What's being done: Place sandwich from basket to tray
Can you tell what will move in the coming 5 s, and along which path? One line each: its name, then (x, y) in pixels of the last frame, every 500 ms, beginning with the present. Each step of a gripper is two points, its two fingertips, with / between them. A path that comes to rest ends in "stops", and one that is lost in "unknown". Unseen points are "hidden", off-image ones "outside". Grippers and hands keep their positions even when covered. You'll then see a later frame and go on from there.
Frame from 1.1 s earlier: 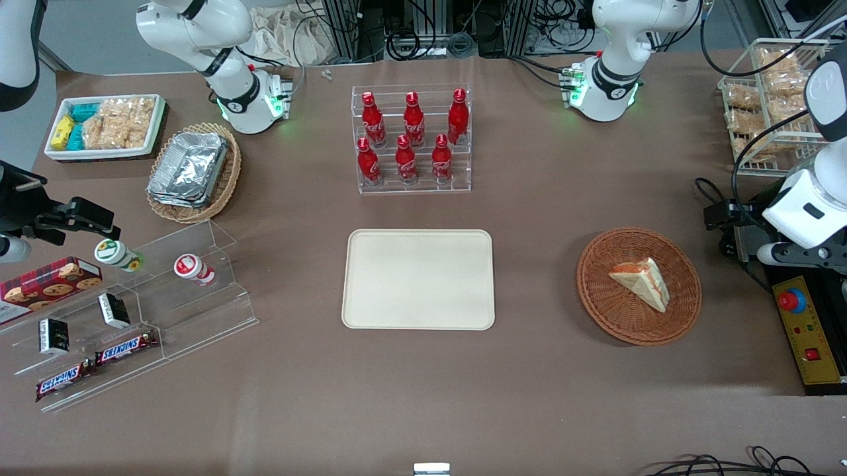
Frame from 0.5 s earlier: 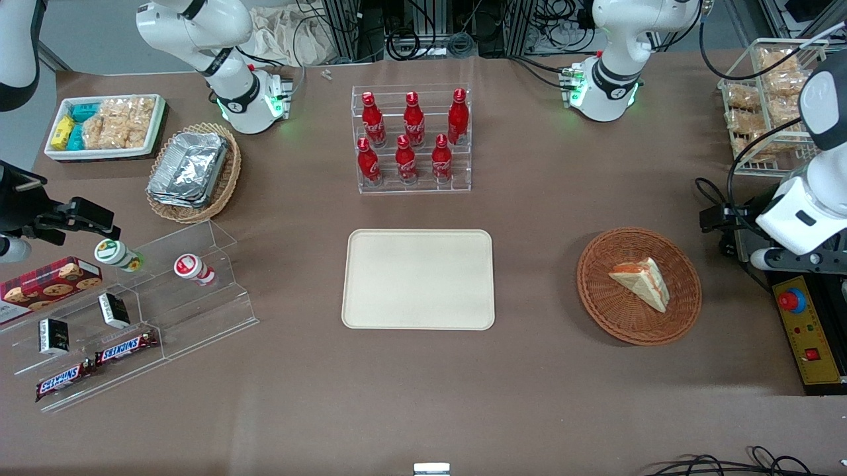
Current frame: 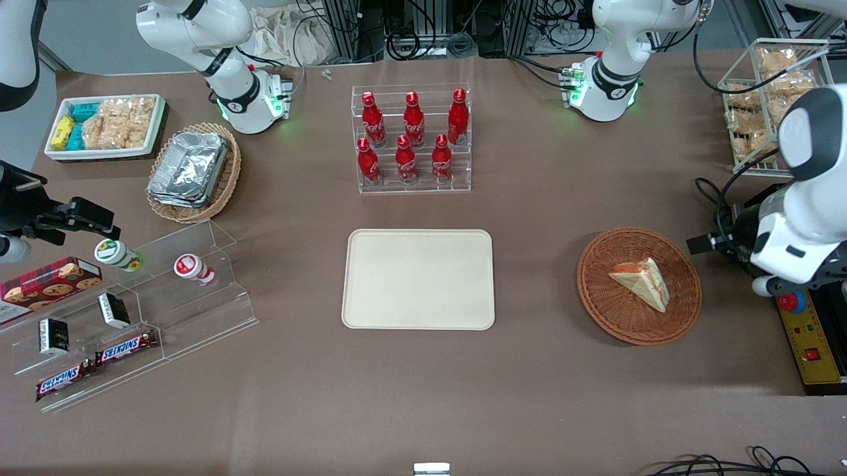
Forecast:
gripper: (694, 255)/(739, 242) (665, 288)/(694, 262) (652, 294)/(678, 266) (647, 295)/(672, 268) (641, 291)/(666, 264) (634, 291)/(656, 266) (630, 287)/(639, 277) (659, 283)/(665, 277) (638, 257)/(648, 254) (510, 250)/(520, 249) (463, 274)/(471, 275)

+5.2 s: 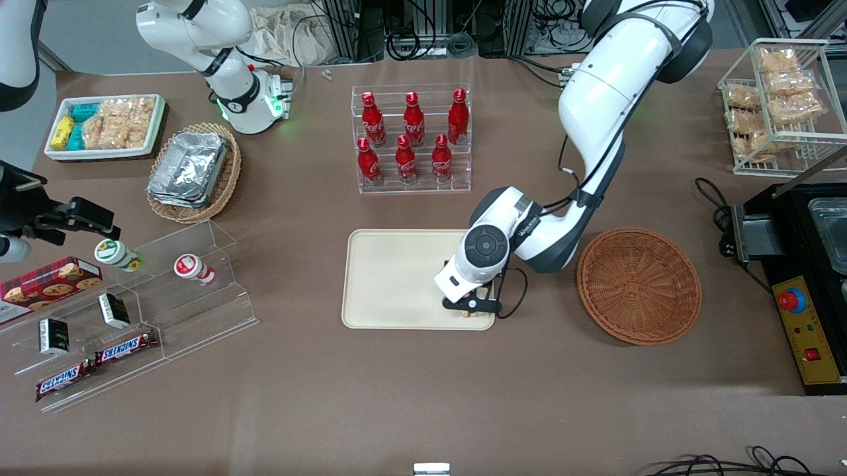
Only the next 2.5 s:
gripper: (466, 278)/(473, 278) (460, 275)/(477, 276) (457, 270)/(494, 271) (518, 263)/(563, 259) (612, 246)/(661, 239) (663, 234)/(715, 230)

